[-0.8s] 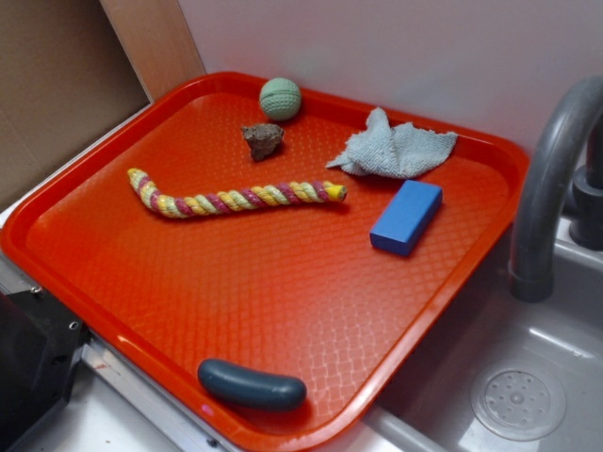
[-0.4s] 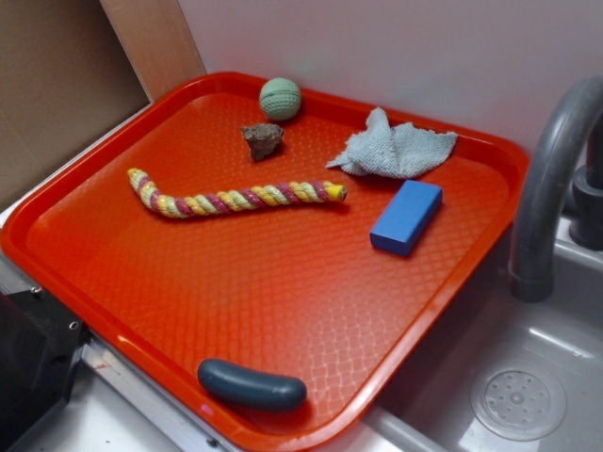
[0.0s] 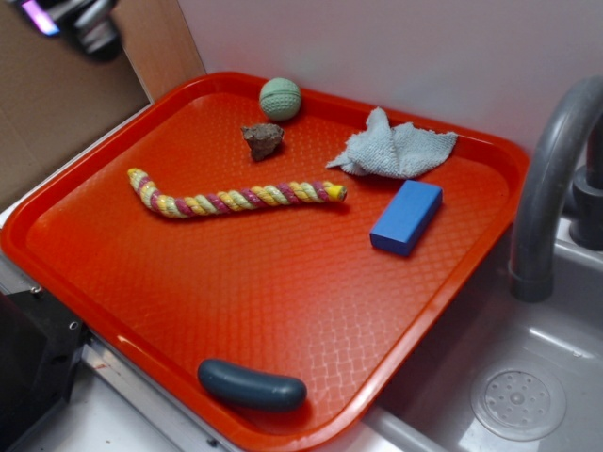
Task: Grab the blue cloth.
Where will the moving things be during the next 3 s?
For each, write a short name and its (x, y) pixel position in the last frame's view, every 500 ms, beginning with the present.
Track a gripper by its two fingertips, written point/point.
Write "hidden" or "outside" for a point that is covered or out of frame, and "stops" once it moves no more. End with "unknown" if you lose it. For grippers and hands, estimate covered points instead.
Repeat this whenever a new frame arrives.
light blue cloth: (394, 148) (394, 148) (394, 148) (384, 137) (325, 101) (163, 47) (78, 41)
black robot gripper: (40, 21)/(106, 56) (213, 79)/(273, 123) (339, 145)/(387, 191) (360, 159)/(380, 178) (301, 119)/(315, 131) (120, 53)/(133, 63) (10, 61)/(23, 73)

